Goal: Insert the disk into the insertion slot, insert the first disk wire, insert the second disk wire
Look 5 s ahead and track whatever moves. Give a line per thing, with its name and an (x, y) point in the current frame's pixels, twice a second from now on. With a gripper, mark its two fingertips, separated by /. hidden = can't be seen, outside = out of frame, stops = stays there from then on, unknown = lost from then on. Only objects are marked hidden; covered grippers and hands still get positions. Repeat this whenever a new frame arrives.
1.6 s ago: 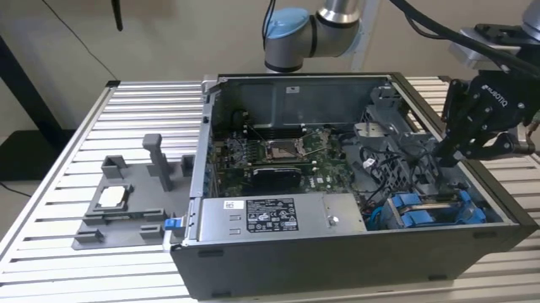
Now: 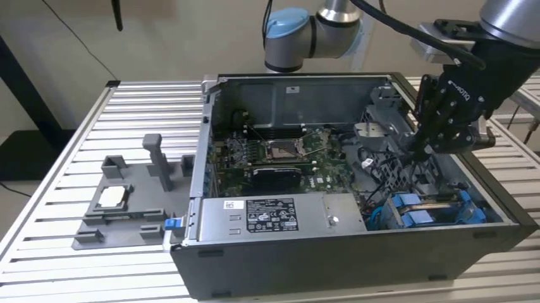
gripper: (412, 150)/(416, 159) (412, 151)/(417, 160) (414, 153)/(419, 162) (416, 154)/(421, 164) (411, 154)/(416, 163) (408, 154)/(413, 163) (407, 154)/(412, 163) (406, 155)/(411, 164) (401, 155)/(406, 164) stops

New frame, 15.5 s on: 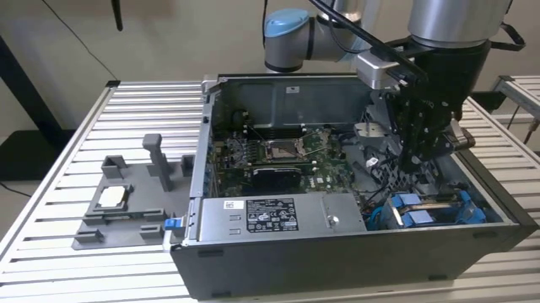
black disk cable: (390, 162) (392, 163) (393, 165) (395, 167) stops
gripper: (406, 168)/(408, 170) (409, 171)/(411, 174) (411, 175)/(413, 178) (413, 179)/(415, 182) (416, 181)/(418, 184) (418, 182)/(421, 185) (419, 182)/(422, 185) (419, 182)/(422, 185) (419, 182)/(421, 185) (420, 181)/(422, 185) (422, 178)/(425, 181)

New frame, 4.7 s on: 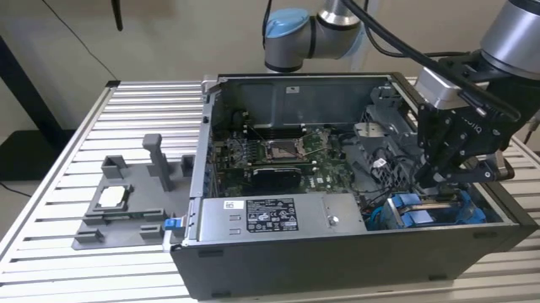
gripper: (421, 181)/(424, 184) (422, 176)/(424, 179) (421, 176)/(423, 180) (422, 179)/(424, 183) (423, 183)/(425, 186) (424, 187)/(427, 190) (427, 189)/(429, 192) stops

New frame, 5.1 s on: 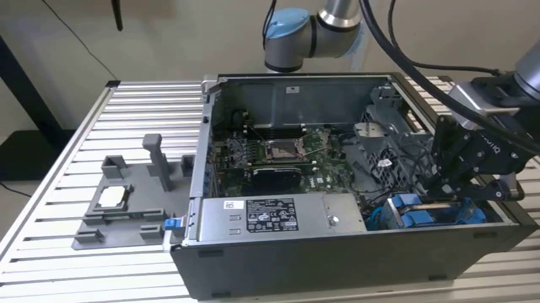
gripper: (429, 189)/(431, 193) (429, 189)/(431, 193) (430, 189)/(432, 193) (429, 190)/(431, 193) (427, 190)/(429, 194) (427, 191)/(429, 195) (427, 191)/(429, 195) (427, 191)/(429, 195) (426, 189)/(430, 198) (429, 185)/(433, 193) (433, 178)/(438, 187)

